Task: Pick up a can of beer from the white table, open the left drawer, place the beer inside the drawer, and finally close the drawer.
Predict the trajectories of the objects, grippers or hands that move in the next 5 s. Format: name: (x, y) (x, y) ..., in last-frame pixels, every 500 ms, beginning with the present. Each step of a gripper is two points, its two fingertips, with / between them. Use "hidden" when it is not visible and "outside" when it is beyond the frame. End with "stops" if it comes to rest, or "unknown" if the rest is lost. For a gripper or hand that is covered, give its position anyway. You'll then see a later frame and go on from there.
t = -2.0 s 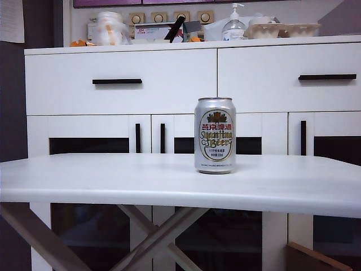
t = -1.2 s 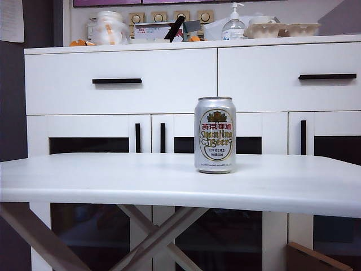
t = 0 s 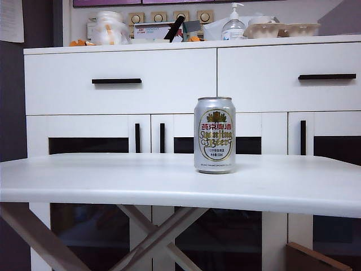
silver beer can: (215, 135) (215, 135) (215, 135) (215, 135) (215, 135) (215, 134) (222, 109) (240, 19) (244, 2) stops
robot's left gripper: outside outside outside outside outside outside outside outside outside (67, 25)/(67, 24) (99, 51)/(99, 44)
robot's right gripper: outside (190, 25)/(221, 45) (180, 78)/(212, 91) (183, 118)/(216, 128) (182, 131)/(214, 139) (182, 137)/(214, 144) (187, 105)/(210, 115) outside outside stops

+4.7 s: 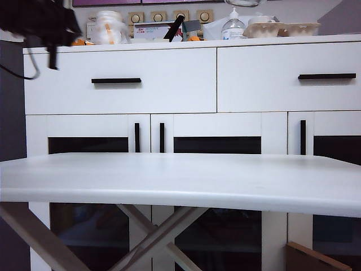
robot's left gripper: (81, 35)/(81, 34) (103, 58)/(103, 41) (107, 83)/(107, 61) (109, 83)/(107, 59) (110, 88)/(111, 66) (112, 90)/(113, 67) (111, 92)/(113, 70) (112, 83)/(112, 78) (113, 81)/(113, 79) (113, 80)/(113, 78) (115, 64)/(115, 63)

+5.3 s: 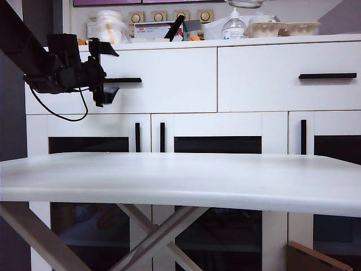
robot's left gripper: (118, 87)/(117, 56) (113, 90)/(113, 62) (110, 89)/(113, 61) (112, 93)/(114, 65) (110, 83)/(111, 76) (113, 80)/(113, 77) (116, 80)/(116, 77) stops

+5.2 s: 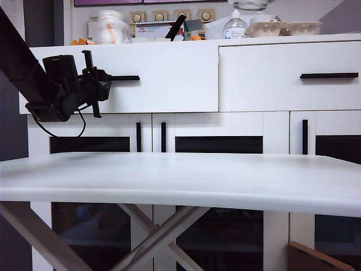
white drawer with black handle: (119, 80) (118, 77) (114, 74) (111, 70) (108, 67) (105, 64) (101, 59) (97, 55) stops
robot's left gripper: (115, 77)/(115, 74) (112, 75)/(111, 72) (108, 72)/(107, 69) (103, 69)/(102, 65) (93, 65)/(93, 61) (92, 63)/(91, 59) (78, 58)/(77, 54) (71, 55)/(70, 50) (92, 61)/(86, 11) (113, 54)/outside outside

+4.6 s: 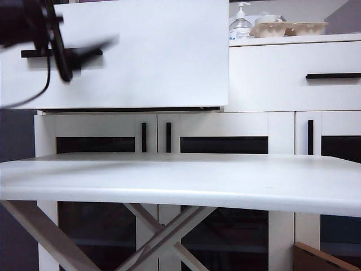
white drawer with black handle: (95, 54) (95, 54) (94, 54) (94, 54) (93, 54) (93, 53) (92, 53) (91, 52) (90, 52) stops
robot's left gripper: (116, 33)/outside outside outside outside outside outside outside outside outside outside outside
robot's right gripper: outside outside outside outside outside outside/(179, 4) (150, 17)/(171, 28) (149, 16)/(172, 27) (146, 4)/(176, 20) outside outside

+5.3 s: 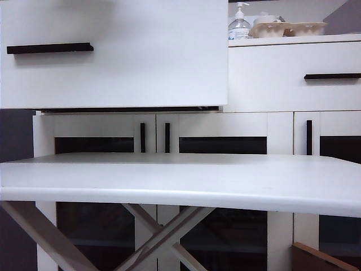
white drawer with black handle: (87, 50) (87, 50) (88, 50) (91, 52) (95, 56) (98, 60) (103, 65) (106, 69) (109, 73) (113, 76) (117, 78)
robot's left gripper: outside outside (68, 15)/(69, 14) (75, 21)/(76, 21) (84, 22)/(85, 22) (91, 37)/(92, 36) (104, 42)/(105, 42) (114, 51)/(115, 51) (112, 52)/(113, 52) (116, 54)/(118, 54) (124, 65)/(125, 65)

